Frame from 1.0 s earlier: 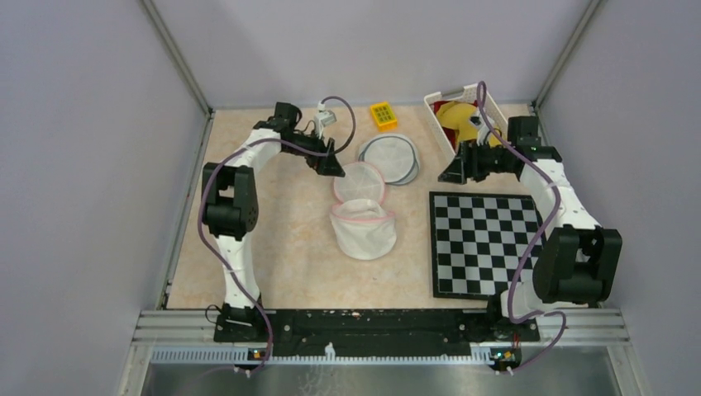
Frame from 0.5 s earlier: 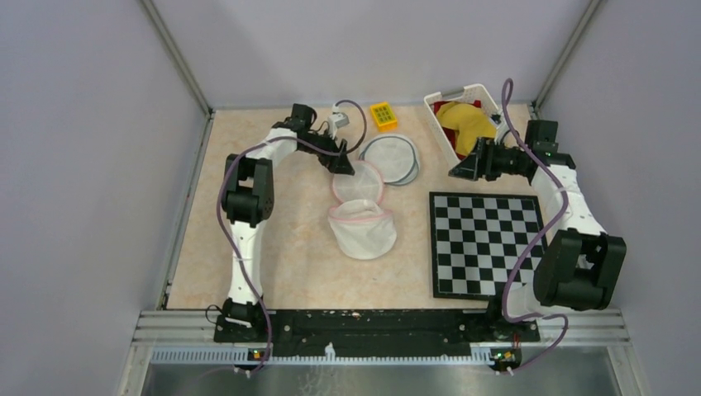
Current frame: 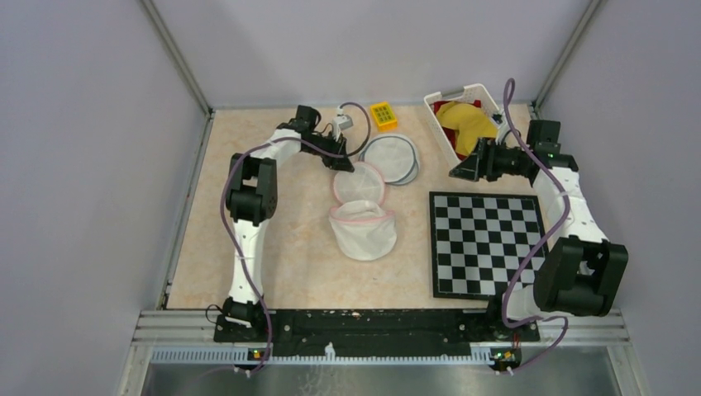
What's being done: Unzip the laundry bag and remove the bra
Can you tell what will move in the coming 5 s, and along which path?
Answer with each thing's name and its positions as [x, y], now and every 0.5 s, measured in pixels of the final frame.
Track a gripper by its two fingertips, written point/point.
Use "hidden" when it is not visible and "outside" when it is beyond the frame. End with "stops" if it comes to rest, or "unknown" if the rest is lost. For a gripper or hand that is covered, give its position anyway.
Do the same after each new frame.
white mesh laundry bag with pink trim: [361, 212] [365, 211] [368, 232] [379, 256] [375, 238] [370, 230] [372, 240] [375, 240] stops
robot's left gripper: [352, 168]/[354, 170] [344, 160]/[344, 160] [352, 193]/[352, 193] [360, 214]/[360, 214] [353, 177]/[353, 177] [348, 176]/[348, 176] [367, 215]/[367, 215] [370, 254]/[370, 254] [375, 268]/[371, 286] [381, 238]/[382, 271] [367, 233]/[379, 260]
robot's right gripper: [450, 173]/[461, 172] [452, 174]/[463, 171] [452, 173]/[463, 171] [447, 188]/[458, 187] [414, 218]/[422, 216] [387, 226]/[394, 221] [385, 230]/[388, 228] [385, 230]/[390, 228] [388, 232]/[395, 229] [391, 225]/[401, 218] [403, 202]/[413, 196]

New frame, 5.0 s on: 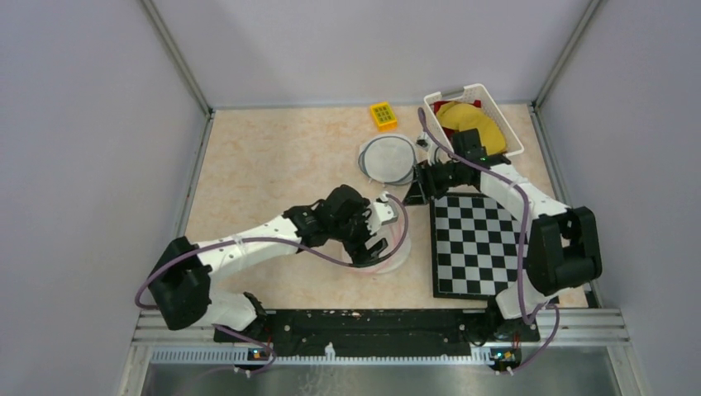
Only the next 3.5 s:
white mesh laundry bag with pink trim: [377, 242] [376, 244] [339, 218] [319, 185] [323, 166] stops
robot's left gripper: [367, 233]/[378, 260] [377, 237]/[388, 263] [331, 217]/[341, 242] [319, 175]/[331, 195] [326, 158]/[338, 177] [316, 146]/[330, 166] [286, 128]/[307, 142] [261, 197]/[284, 202]
robot's right gripper: [403, 203]/[413, 197] [427, 175]/[439, 173] [428, 179]/[439, 177] [431, 191]/[442, 187] [433, 195]/[445, 190] [437, 180]/[451, 175] [465, 150]/[483, 143] [493, 185]/[512, 184]

